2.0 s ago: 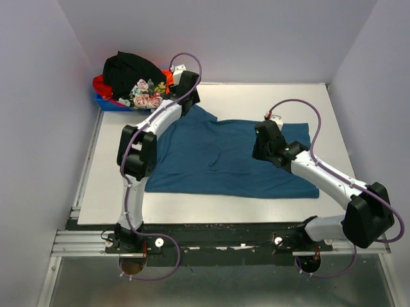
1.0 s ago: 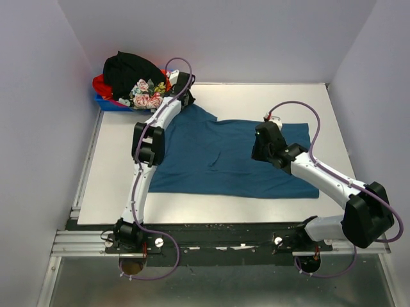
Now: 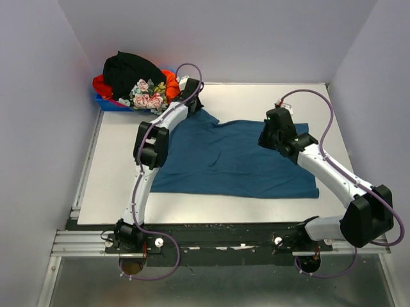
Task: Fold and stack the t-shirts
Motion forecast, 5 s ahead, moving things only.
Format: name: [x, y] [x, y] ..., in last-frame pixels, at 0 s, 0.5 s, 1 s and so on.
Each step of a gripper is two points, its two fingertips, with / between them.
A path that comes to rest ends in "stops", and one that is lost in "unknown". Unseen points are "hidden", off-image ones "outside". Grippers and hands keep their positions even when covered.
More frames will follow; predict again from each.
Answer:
robot's left gripper: [196, 108]/[196, 108] [198, 108]/[205, 105] [193, 110]/[202, 107] [197, 110]/[198, 110] [195, 111]/[195, 111] stops
robot's right gripper: [261, 139]/[261, 139] [264, 139]/[264, 139] [264, 139]/[264, 139] [265, 139]/[265, 139] [265, 139]/[265, 139] [286, 131]/[287, 132] [303, 128]/[304, 129] [303, 120]/[309, 125] [307, 119]/[310, 122] [307, 121]/[310, 124] [306, 111]/[321, 118]

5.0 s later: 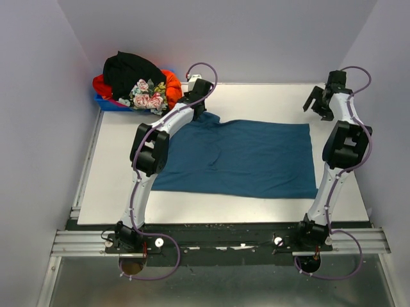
robot's left gripper: [195, 108]/[195, 108] [195, 108]/[195, 108] [195, 108]/[195, 108] [194, 108]/[194, 108] [194, 108]/[194, 108] [194, 108]/[194, 108] [194, 108]/[194, 108] [194, 102]/[194, 102] [190, 106]/[190, 106] [189, 109]/[189, 109] [184, 118]/[184, 118]
robot's right gripper: [306, 112]/[321, 119] [304, 116]/[314, 121] [306, 120]/[311, 123] [306, 123]/[310, 125] [306, 125]/[310, 127] [308, 126]/[309, 126] [309, 124]/[309, 124] [311, 120]/[311, 120] [312, 122]/[312, 122] [315, 125]/[315, 125] [317, 134]/[317, 134]

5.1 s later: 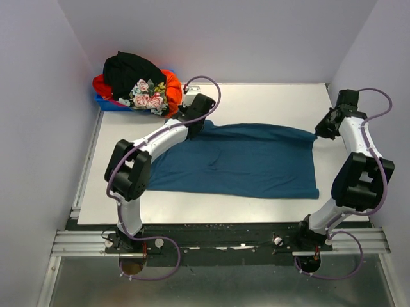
teal blue t-shirt: [233, 160] [231, 166] stops
robot's left gripper: [184, 121]/[184, 121] [180, 137]/[180, 137] [178, 151]/[182, 151] [170, 146]/[181, 145] [153, 138]/[163, 135] [158, 139]/[164, 137] [155, 142]/[161, 141] [152, 136]/[160, 134] [156, 142]/[164, 140] [157, 140]/[165, 138] [154, 136]/[162, 134]
robot's right gripper: [317, 134]/[317, 134] [319, 146]/[319, 146] [312, 154]/[319, 162] [302, 142]/[310, 150] [228, 138]/[236, 140] [189, 140]/[196, 141] [198, 165]/[204, 166] [187, 147]/[193, 146] [181, 157]/[186, 157] [190, 177]/[193, 175] [187, 172]/[192, 169]

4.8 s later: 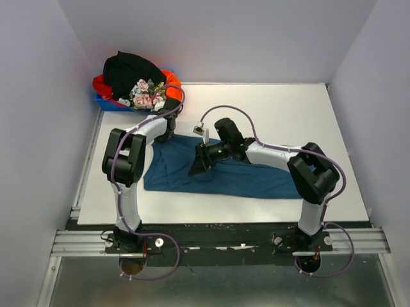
robot's left gripper: [156, 140]/[164, 138] [156, 138]/[164, 136] [162, 147]/[170, 145] [160, 144]/[168, 142] [170, 154]/[179, 151] [166, 179]/[174, 176] [166, 174]/[175, 172] [166, 172]/[175, 170] [167, 170]/[175, 168] [166, 164]/[166, 164] [169, 163]/[169, 163]
robot's right gripper: [188, 175]/[192, 172] [183, 173]/[188, 171] [186, 187]/[191, 186] [192, 182]/[197, 181] [205, 181]/[209, 181] [210, 180]/[215, 180] [213, 176]/[217, 176] [214, 178]/[214, 178] [213, 177]/[217, 177] [231, 168]/[231, 168] [261, 181]/[261, 181]

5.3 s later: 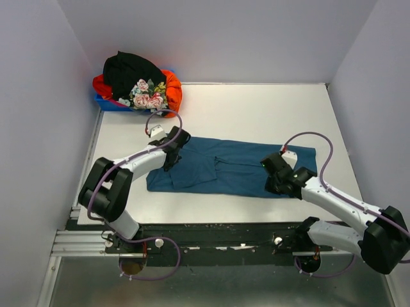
teal blue t-shirt: [231, 168] [233, 167] [237, 166] [240, 172] [242, 171] [242, 170] [242, 170] [242, 170] [238, 166] [231, 160] [225, 153]
robot's left gripper: [170, 162]/[170, 162] [173, 156]/[173, 156] [184, 140]/[184, 140] [213, 121]/[213, 121] [221, 112]/[221, 112] [215, 106]/[222, 103] [201, 135]/[201, 135] [201, 143]/[201, 143] [204, 139]/[204, 139] [201, 123]/[201, 123] [198, 116]/[198, 116]
robot's right gripper: [270, 187]/[270, 187] [268, 191]/[268, 191] [252, 195]/[252, 195] [209, 199]/[209, 199] [246, 171]/[246, 171] [257, 180]/[257, 180] [266, 187]/[266, 187] [265, 189]/[265, 189] [262, 190]/[262, 190] [245, 182]/[245, 182] [239, 173]/[239, 173]

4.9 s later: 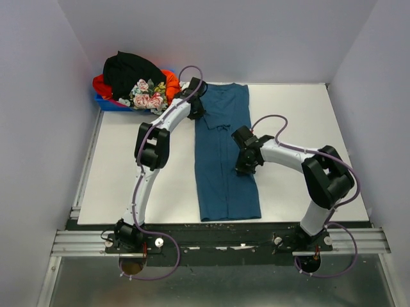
robot's left gripper: [198, 117]/[198, 117] [200, 120]/[201, 120] [200, 162]/[200, 162] [198, 196]/[198, 196] [201, 200]/[201, 200] [203, 201]/[203, 201] [202, 212]/[202, 212] [198, 213]/[199, 213] [193, 219]/[198, 219] [195, 215]/[201, 215] [200, 218]/[200, 218]
robot's right gripper: [239, 174]/[239, 174] [246, 173]/[246, 173] [255, 200]/[255, 200] [254, 211]/[254, 211] [255, 212]/[255, 212] [257, 213]/[257, 213] [258, 213]/[258, 213] [254, 210]/[265, 212] [257, 215]/[264, 217] [259, 216]/[259, 216] [259, 216]/[259, 216]

